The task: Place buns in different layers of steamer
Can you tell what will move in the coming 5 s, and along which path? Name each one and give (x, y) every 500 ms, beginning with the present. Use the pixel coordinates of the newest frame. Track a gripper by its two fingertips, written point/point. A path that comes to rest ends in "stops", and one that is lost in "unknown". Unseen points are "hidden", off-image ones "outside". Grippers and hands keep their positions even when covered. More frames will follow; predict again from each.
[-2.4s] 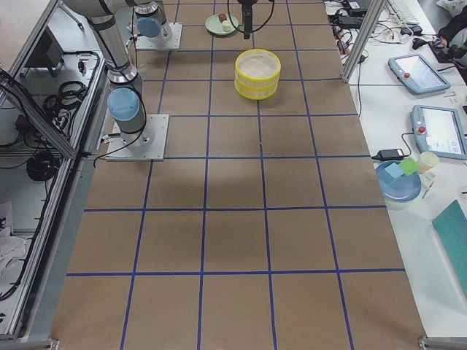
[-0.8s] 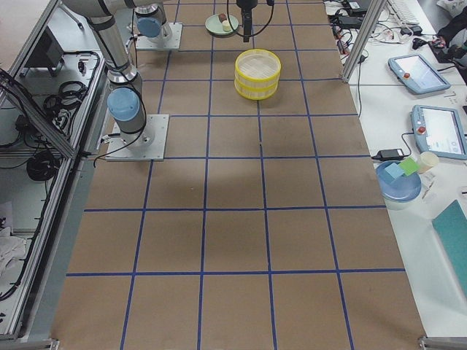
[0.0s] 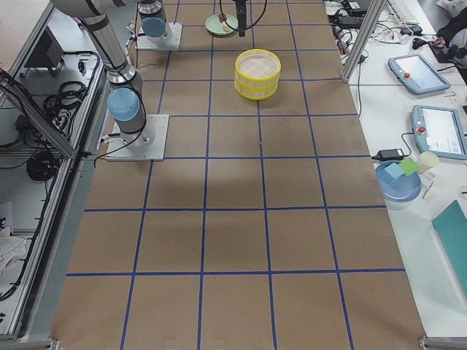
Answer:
yellow upper steamer layer: (258, 69) (258, 69) (258, 69) (258, 69) (258, 69) (257, 65) (254, 73) (255, 80) (255, 87) stops
robot's left gripper: outside outside outside/(235, 6) (233, 6)/(229, 12) (232, 17)/(228, 21) (230, 22)/(226, 26) (229, 24)/(225, 28) (229, 25)/(225, 28) (229, 26)/(228, 26) (236, 20)/(236, 20) (247, 19)/(246, 20)
robot's right gripper: (241, 24)/(243, 38) (246, 39)/(247, 52) (261, 68)/(262, 81) (259, 78)/(260, 88) (260, 82)/(260, 84) (258, 78)/(258, 79) (257, 91)/(258, 92) (260, 102)/(260, 104) stops

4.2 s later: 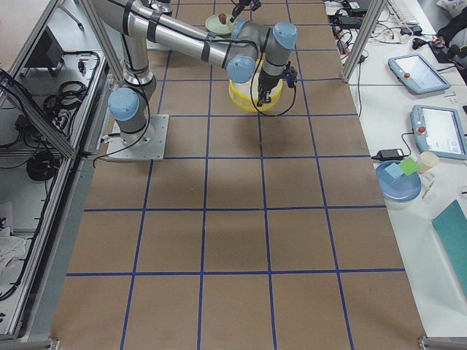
yellow upper steamer layer: (255, 90) (255, 90) (255, 90) (254, 90) (254, 90) (255, 88) (255, 85) (256, 82) (258, 77) (261, 71) (261, 69)
robot's left gripper: (232, 24)/(231, 24) (240, 19)/(240, 19) (250, 21)/(250, 21) (261, 32)/(261, 32) (266, 49)/(266, 49) (264, 61)/(264, 61) (263, 57)/(266, 59) (265, 41)/(269, 46) (261, 18)/(264, 25) outside/(251, 6) outside/(236, 1)
robot's right gripper: (259, 105)/(259, 106) (259, 105)/(259, 106) (258, 105)/(259, 106) (258, 105)/(259, 106) (258, 105)/(258, 107) (257, 106)/(258, 107) (257, 105)/(257, 107) (259, 96)/(259, 98) (261, 85)/(261, 86) stops

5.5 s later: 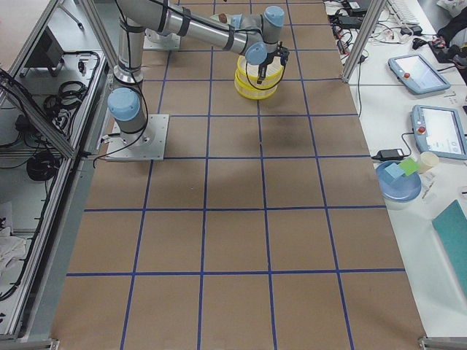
brown bun: (223, 17) (223, 17) (223, 17) hidden hidden (223, 17) (223, 18) (224, 17) (230, 11) hidden hidden
robot's left gripper: outside/(225, 4) (227, 4)/(222, 9) (227, 12)/(222, 16) (226, 15)/(221, 19) (224, 17)/(219, 22) (225, 18)/(220, 23) (225, 20)/(221, 24) (225, 22)/(224, 23) (231, 15)/(231, 15) (242, 9)/(242, 10) (253, 13)/(253, 14)
robot's right gripper: (259, 83)/(259, 84) (259, 83)/(259, 85) (258, 84)/(258, 85) (258, 81)/(258, 85) (257, 57)/(256, 69) (244, 33)/(242, 47) (245, 28)/(243, 42) (244, 31)/(243, 45) (256, 31)/(257, 45) (258, 35)/(258, 50) (254, 38)/(256, 53)

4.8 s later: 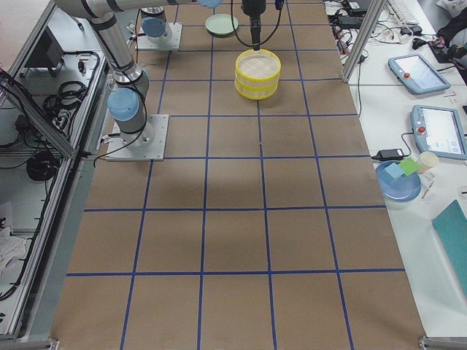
brown bun: hidden hidden (260, 33) (259, 48) (261, 57) (264, 64) (267, 70) stops
robot's left gripper: (248, 10)/(248, 10) (257, 20)/(257, 20) (261, 35)/(262, 35) (262, 50)/(263, 50) (259, 53)/(263, 55) (259, 46)/(265, 49) (262, 41)/(267, 45) (261, 13)/(264, 21) outside/(255, 1) outside outside
robot's right gripper: (257, 36)/(257, 51) (251, 43)/(255, 58) (251, 43)/(255, 56) (254, 41)/(259, 54) (253, 40)/(256, 54) (248, 38)/(249, 53) stops

